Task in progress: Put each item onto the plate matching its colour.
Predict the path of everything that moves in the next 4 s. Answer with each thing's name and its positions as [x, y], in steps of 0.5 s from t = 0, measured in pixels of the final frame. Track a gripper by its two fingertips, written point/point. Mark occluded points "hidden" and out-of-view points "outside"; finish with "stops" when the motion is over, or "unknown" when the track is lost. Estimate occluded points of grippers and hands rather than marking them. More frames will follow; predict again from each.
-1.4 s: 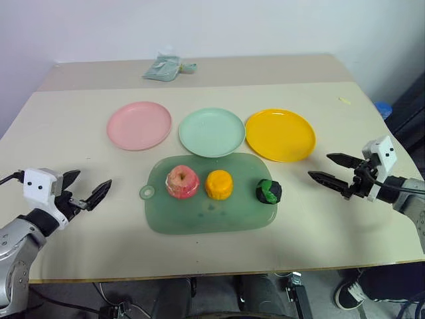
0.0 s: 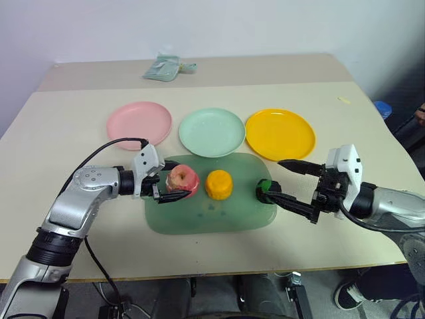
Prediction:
red apple: [183, 181] [145, 124] [135, 123] stops
yellow-orange round fruit: [219, 185] [219, 185] [219, 185] [217, 184] [262, 146] [277, 138] hidden hidden [278, 138]
dark mangosteen with green leaves: [268, 191] [268, 191] [268, 191] hidden [268, 191] [268, 191] [246, 161] [222, 144] [213, 143]
left gripper: [181, 164]/[192, 192] [136, 115]/[159, 128] [124, 114]/[146, 114] [154, 169]/[169, 195] [176, 193]/[188, 227] [165, 180]/[182, 209] [146, 172]/[166, 197] [129, 169]/[153, 189] [112, 167]/[139, 183]
right gripper: [278, 162]/[262, 193] [272, 161]/[256, 191] [238, 150]/[223, 180] [226, 168]/[213, 190] [265, 138]/[251, 150] [278, 146]/[262, 168] [251, 142]/[236, 159] [236, 123]/[218, 142] [254, 119]/[234, 140]

